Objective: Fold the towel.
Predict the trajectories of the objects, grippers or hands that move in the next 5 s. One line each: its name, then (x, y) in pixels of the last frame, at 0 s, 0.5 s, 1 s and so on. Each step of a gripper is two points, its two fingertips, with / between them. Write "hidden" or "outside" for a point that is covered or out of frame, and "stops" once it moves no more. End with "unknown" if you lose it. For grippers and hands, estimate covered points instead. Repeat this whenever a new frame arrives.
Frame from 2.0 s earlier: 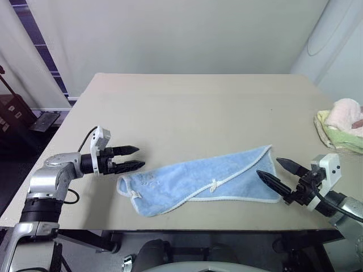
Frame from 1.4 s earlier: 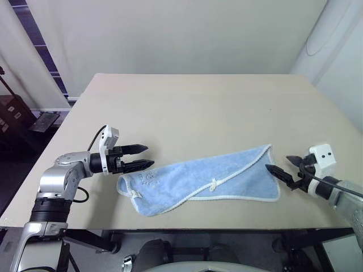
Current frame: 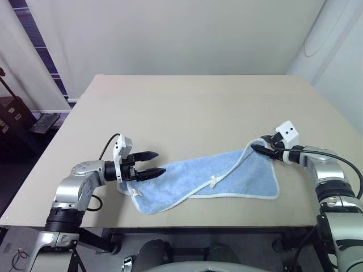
light blue towel: (204, 178) (202, 161) (200, 144) (214, 132) (214, 131) (214, 131) (217, 134) (210, 123) (219, 91) (211, 129) (197, 164)
left gripper: (159, 154)/(167, 169) (165, 147)/(172, 164) (171, 139)/(176, 159) (190, 167)/(192, 190) (187, 173)/(189, 196) (188, 177)/(189, 185) (179, 181)/(180, 184) (154, 91)/(155, 92) (143, 68)/(145, 69) (133, 116)/(134, 117) (121, 153)/(121, 154)
right gripper: (250, 146)/(261, 137) (256, 108)/(262, 103) (261, 71)/(264, 69) (265, 71)/(268, 69) (267, 71)/(269, 69) (268, 73)/(271, 71) (269, 79)/(271, 76) (292, 75)/(294, 74) (302, 64)/(304, 62) (291, 116)/(293, 114) (277, 173)/(279, 170)

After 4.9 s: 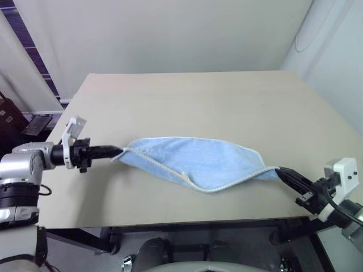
light blue towel: (197, 162) (194, 173) (195, 169) (191, 165) (191, 166) (191, 166) (191, 166) (192, 165) (184, 164) (172, 160) (171, 161)
left gripper: (123, 150)/(123, 151) (114, 164)/(115, 166) (122, 151)/(123, 153) (126, 145)/(127, 147) (121, 130)/(128, 131) (139, 139)/(144, 144) (149, 151)/(152, 159) (146, 157)/(149, 166) (151, 156)/(154, 167) (154, 155)/(158, 165) (154, 155)/(158, 165)
right gripper: (275, 169)/(277, 167) (285, 185)/(288, 183) (280, 165)/(282, 163) (260, 153)/(262, 151) (259, 144)/(265, 145) (249, 175)/(253, 178) (249, 170)/(256, 183) (256, 169)/(259, 173) (233, 156)/(234, 158) (196, 162)/(197, 163) (190, 167)/(192, 166)

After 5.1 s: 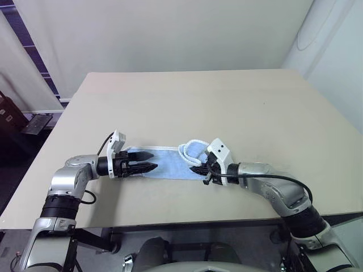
light blue towel: (171, 161) (170, 162) (170, 162) (169, 162) (169, 162) (169, 162) (169, 162) (167, 163) (164, 163) (165, 163) (163, 160)
left gripper: (154, 155)/(158, 165) (161, 155)/(164, 164) (177, 162)/(179, 168) (193, 170)/(194, 172) (176, 170)/(177, 172) (144, 167)/(145, 168) (120, 166)/(121, 167) (117, 170)/(116, 172) (114, 174)/(112, 176) (120, 171)/(116, 180) (119, 167)/(113, 176)
right gripper: (189, 168)/(191, 167) (188, 172)/(197, 162) (193, 164)/(199, 159) (199, 157)/(201, 155) (197, 155)/(198, 153) (190, 151)/(192, 151) (184, 149)/(186, 148) (181, 150)/(183, 149) (178, 151)/(180, 151) (180, 150)/(181, 150) (182, 148)/(184, 148)

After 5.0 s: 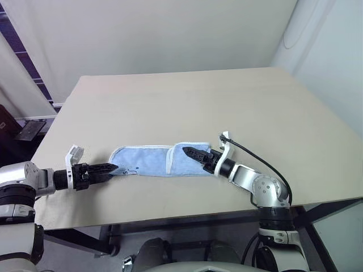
light blue towel: (163, 160) (161, 162) (160, 162) (160, 162) (161, 162) (162, 161) (164, 161) (169, 160) (176, 159) (184, 159) (191, 159)
left gripper: (119, 167)/(113, 176) (115, 170)/(114, 172) (110, 167)/(109, 169) (111, 163)/(103, 173) (114, 163)/(108, 171) (118, 165)/(115, 169) (124, 164)/(123, 165) (131, 153)/(130, 154) (151, 153)/(151, 154) (181, 161)/(181, 163) (211, 170)/(212, 172)
right gripper: (182, 148)/(184, 148) (184, 147)/(185, 147) (181, 150)/(183, 149) (180, 150)/(181, 150) (180, 151)/(182, 150) (181, 151)/(183, 150) (182, 151)/(184, 150) (187, 150)/(188, 149) (197, 145)/(199, 145) (213, 140)/(215, 140) (229, 134)/(231, 134)

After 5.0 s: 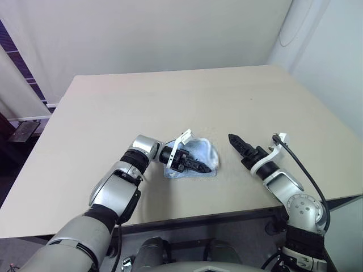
light blue towel: (191, 159) (191, 158) (191, 158) (191, 158) (191, 158) (191, 158) (187, 158) (181, 159) (177, 157) (252, 121) (288, 136)
left gripper: (211, 170)/(212, 172) (198, 142)/(202, 152) (184, 134)/(191, 148) (183, 141)/(191, 156) (182, 137)/(189, 153) (167, 147)/(173, 163) (164, 162)/(168, 173) (163, 162)/(168, 169) (162, 148)/(164, 151) (173, 148)/(174, 149) (178, 148)/(179, 150)
right gripper: (229, 134)/(231, 134) (223, 132)/(232, 132) (208, 138)/(211, 137) (197, 147)/(200, 145) (198, 150)/(206, 147) (207, 151)/(215, 155) (202, 153)/(213, 159) (190, 156)/(196, 159) (186, 154)/(189, 156) (261, 120)/(263, 123) (293, 139)/(295, 140)

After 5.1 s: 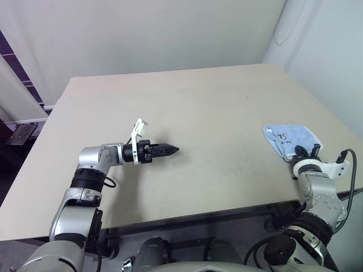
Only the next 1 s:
left gripper: (179, 148)/(179, 150) (174, 148)/(175, 149) (164, 137)/(167, 142)
right gripper: (296, 146)/(299, 147) (303, 142)/(301, 162) (266, 137)/(285, 139)

